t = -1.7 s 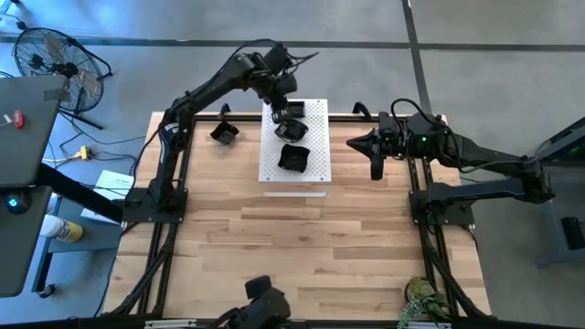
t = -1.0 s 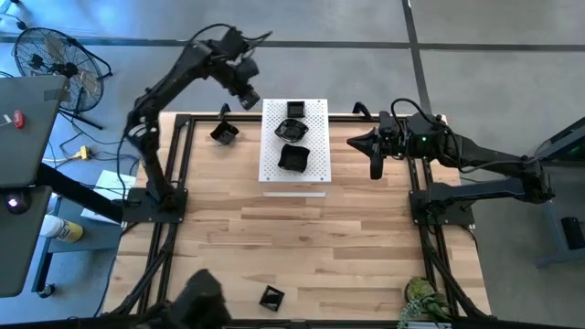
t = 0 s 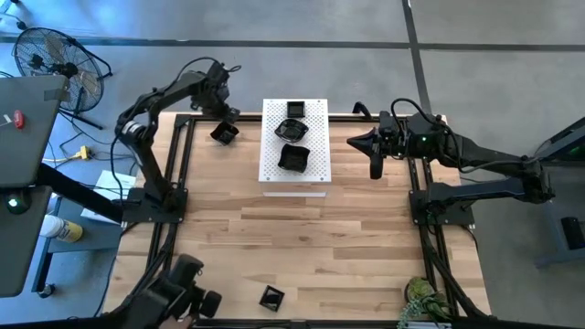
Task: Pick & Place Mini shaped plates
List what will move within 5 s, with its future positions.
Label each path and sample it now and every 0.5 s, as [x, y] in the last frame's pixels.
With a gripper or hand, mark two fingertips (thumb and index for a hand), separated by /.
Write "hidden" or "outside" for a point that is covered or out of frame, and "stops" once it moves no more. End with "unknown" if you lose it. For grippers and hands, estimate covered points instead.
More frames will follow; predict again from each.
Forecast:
black wavy-edged mini plate: [224, 133] [223, 134] [221, 135] [224, 127] [241, 126] [286, 143] [288, 150] [292, 154] stops
human hand: [191, 319]/[186, 312] [186, 321]/[180, 315] [180, 324]/[174, 319] outside outside outside outside outside outside outside outside
robot's left gripper: [219, 117]/[224, 119] [213, 124]/[219, 126] [218, 128]/[218, 128] [215, 121]/[215, 121] [228, 124]/[228, 124] [270, 140]/[270, 140] [274, 148]/[274, 148] [278, 151]/[278, 151] [278, 151]/[280, 150] [274, 146]/[276, 146] [259, 165]/[259, 165]

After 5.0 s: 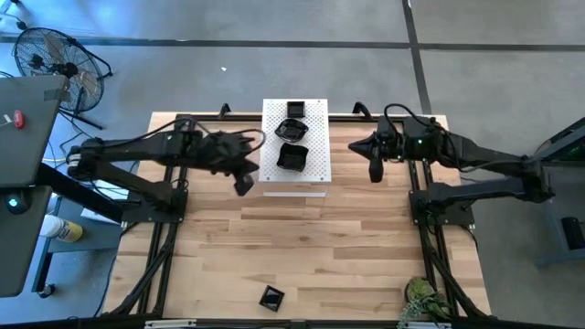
robot's left gripper: [259, 165]/[259, 165] [236, 189]/[236, 189] [237, 223]/[237, 223] [248, 241]/[248, 241] [248, 245]/[248, 245] [248, 245]/[248, 245] [248, 246]/[248, 246] [247, 247]/[247, 247] [246, 245]/[246, 249] [247, 260]/[245, 268] [255, 274]/[256, 282]
robot's right gripper: [348, 147]/[348, 147] [337, 170]/[337, 170] [332, 185]/[332, 185] [333, 194]/[333, 194] [332, 194]/[332, 194] [332, 194]/[332, 194] [332, 194]/[332, 194] [332, 195]/[332, 195] stops

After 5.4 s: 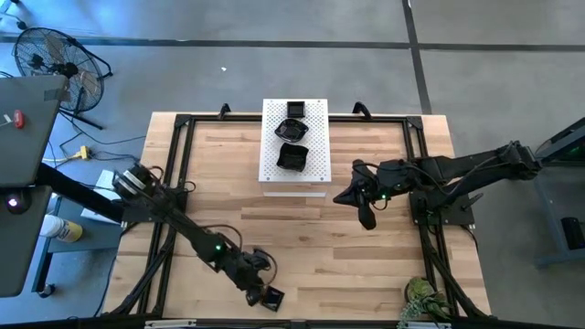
black square mini plate: [271, 298] [277, 301] [280, 302] [280, 303] [279, 304] [283, 274] [290, 255] [299, 234] [304, 227] stops
robot's left gripper: [262, 285]/[264, 291] [264, 289]/[268, 294] [269, 294]/[272, 298] [271, 293]/[276, 298] [275, 297]/[275, 297] [275, 271]/[275, 271] [289, 252]/[289, 252] [290, 229]/[290, 229] [299, 226]/[299, 226] [296, 230]/[297, 231] [270, 221]/[271, 221]
robot's right gripper: [333, 201]/[333, 201] [334, 205]/[334, 205] [335, 207]/[335, 207] [335, 209]/[335, 209] [336, 209]/[336, 209] [340, 209]/[340, 209] [355, 201]/[355, 201] [343, 214]/[343, 214] [338, 224]/[338, 222] [330, 235]/[331, 231] [318, 232]/[321, 230]

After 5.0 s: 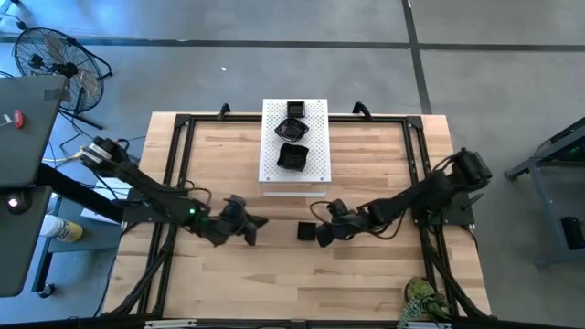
black square mini plate: [306, 231] [306, 231] [304, 233] [300, 166] [298, 130] [297, 114] [296, 108] stops
robot's left gripper: [270, 221]/[271, 221] [259, 218]/[259, 219] [258, 221]/[258, 221] [248, 203]/[249, 203] [250, 190]/[250, 190] [251, 180]/[251, 180] [251, 178]/[251, 178] [252, 176]/[252, 176] [251, 157]/[251, 157] [250, 153]/[250, 153] [253, 163]/[253, 163]
robot's right gripper: [318, 232]/[321, 230] [311, 232]/[314, 231] [310, 230]/[310, 230] [305, 182]/[305, 182] [313, 105]/[313, 105] [305, 105]/[305, 105] [303, 103]/[304, 104] [301, 113]/[302, 112] [330, 143]/[330, 142] [357, 147]/[357, 147] [365, 159]/[366, 158]

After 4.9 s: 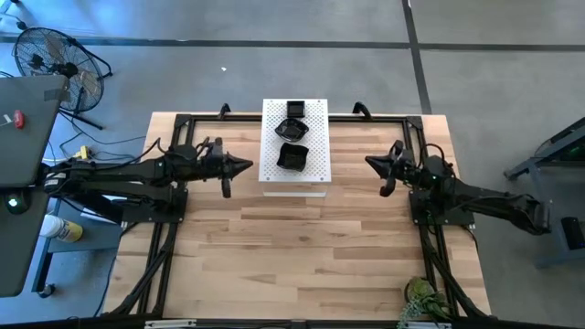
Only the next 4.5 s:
human hand: outside outside outside outside outside outside [22, 232]/[3, 215] [25, 205]/[4, 190] [26, 204]/[6, 190] [26, 204]/[9, 189]
robot's left gripper: [253, 160]/[253, 160] [251, 163]/[251, 163] [235, 169]/[235, 169] [229, 166]/[229, 166] stops

